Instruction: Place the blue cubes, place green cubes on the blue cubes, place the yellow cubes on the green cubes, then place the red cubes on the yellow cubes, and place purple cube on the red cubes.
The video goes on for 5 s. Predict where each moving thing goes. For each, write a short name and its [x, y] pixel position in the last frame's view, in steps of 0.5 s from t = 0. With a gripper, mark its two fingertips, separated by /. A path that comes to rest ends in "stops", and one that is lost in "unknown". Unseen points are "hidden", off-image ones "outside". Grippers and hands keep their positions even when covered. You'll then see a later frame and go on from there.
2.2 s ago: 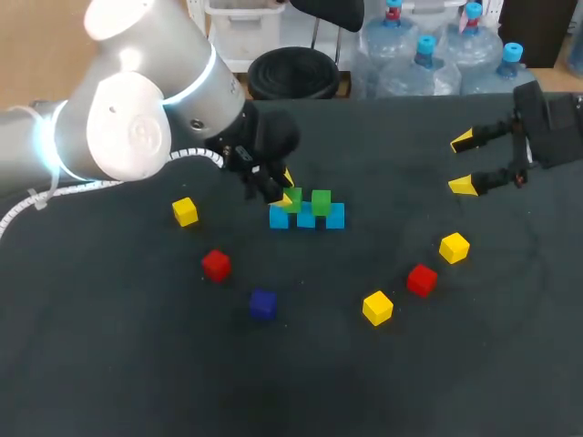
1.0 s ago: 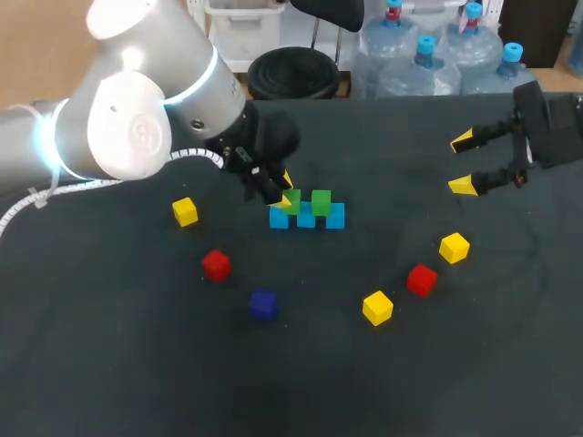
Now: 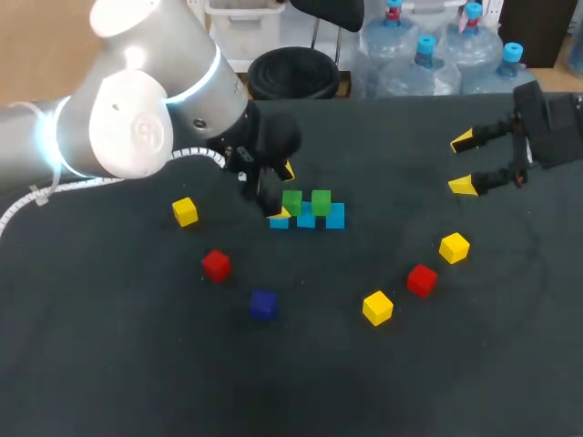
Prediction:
robot's left gripper: [289, 180]/[285, 214] [286, 163]/[283, 205] [282, 165]/[279, 208] [293, 173]/[287, 214] [296, 180]/[292, 208] [298, 183]/[294, 206] stops

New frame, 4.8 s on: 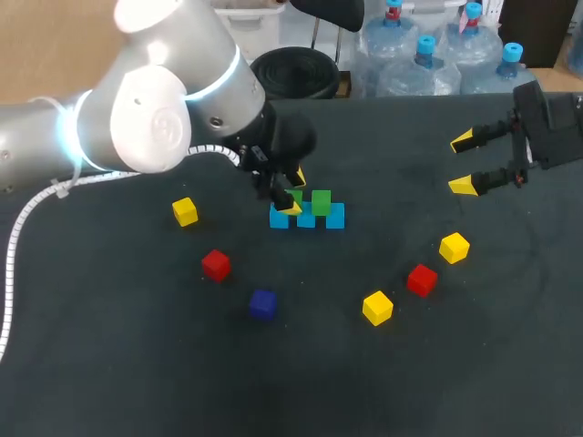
robot's left gripper: [300, 185]/[297, 209] [301, 183]/[297, 209] [301, 182]/[296, 209] [302, 181]/[298, 208] [302, 178]/[297, 207] [295, 149]/[293, 191] [248, 131]/[250, 175] [197, 131]/[208, 176] [167, 136]/[178, 183] [135, 137]/[140, 185] [117, 138]/[123, 188]

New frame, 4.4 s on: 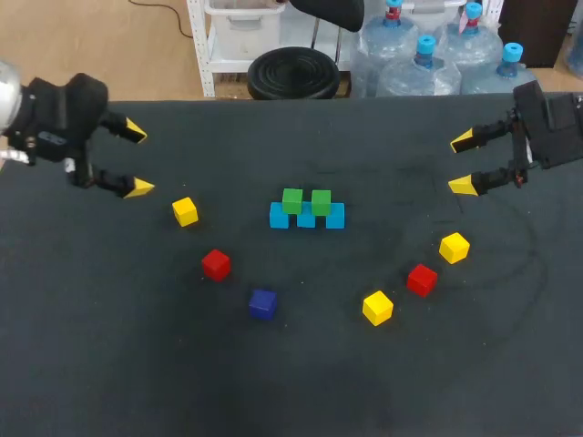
yellow cube: [377, 308] [377, 308] [377, 308] [377, 308] [377, 308] [377, 308] [377, 308] [378, 299] [379, 291] [380, 282] [373, 216]
robot's left gripper: [141, 139]/[148, 186] [118, 136]/[123, 186] stops
robot's right gripper: [452, 186]/[454, 149] [452, 186]/[454, 149] [451, 187]/[451, 149] [452, 235]/[428, 189] [433, 293]/[400, 242] [430, 312]/[387, 266] [411, 320]/[367, 278] [391, 311]/[370, 290] [383, 308]/[369, 293] [387, 284]/[377, 269] [380, 220]/[378, 203]

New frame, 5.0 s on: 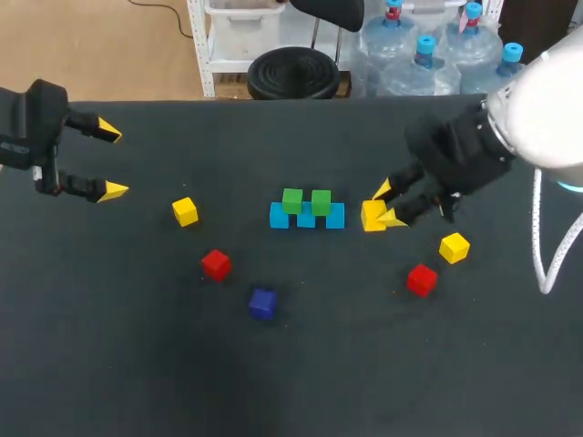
yellow cube: [373, 216] [350, 205] [327, 194] [312, 187] [307, 187] stops
robot's right gripper: [380, 220]/[378, 203] [358, 206]/[359, 189] [331, 195]/[332, 180] [312, 191]/[315, 176] stops

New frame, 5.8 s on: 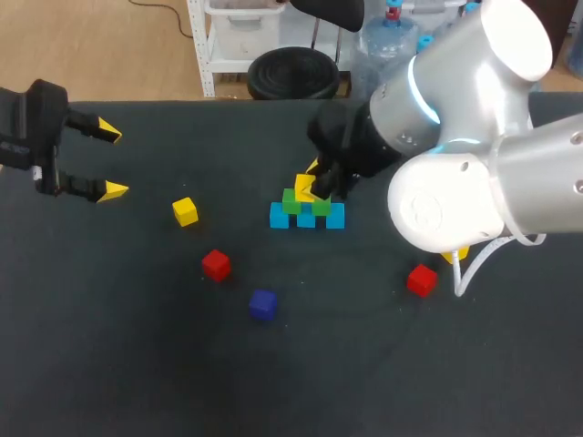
robot's right gripper: [308, 194]/[312, 177] [305, 203]/[314, 167] [337, 186]/[347, 143] [417, 193]/[411, 146] [481, 217]/[455, 169] [492, 235]/[470, 201] [491, 247]/[467, 216] [477, 250]/[452, 221] [470, 251]/[449, 227] [468, 253]/[449, 234] [462, 251]/[449, 238]

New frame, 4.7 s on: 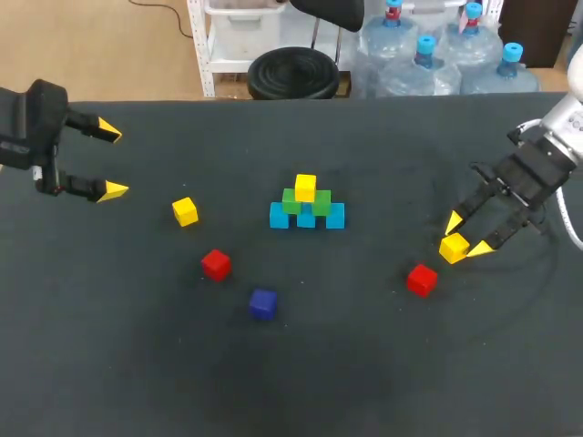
yellow cube: [454, 248] [449, 238] [426, 210] [390, 184] [352, 178] [333, 178] [329, 181] [327, 184] stops
robot's right gripper: [466, 254]/[448, 235] [460, 248]/[447, 234] [433, 206]/[426, 192] [392, 187]/[391, 172] [353, 181]/[354, 167] [335, 181]/[336, 167] [330, 185]/[332, 171] [328, 188]/[329, 174] stops

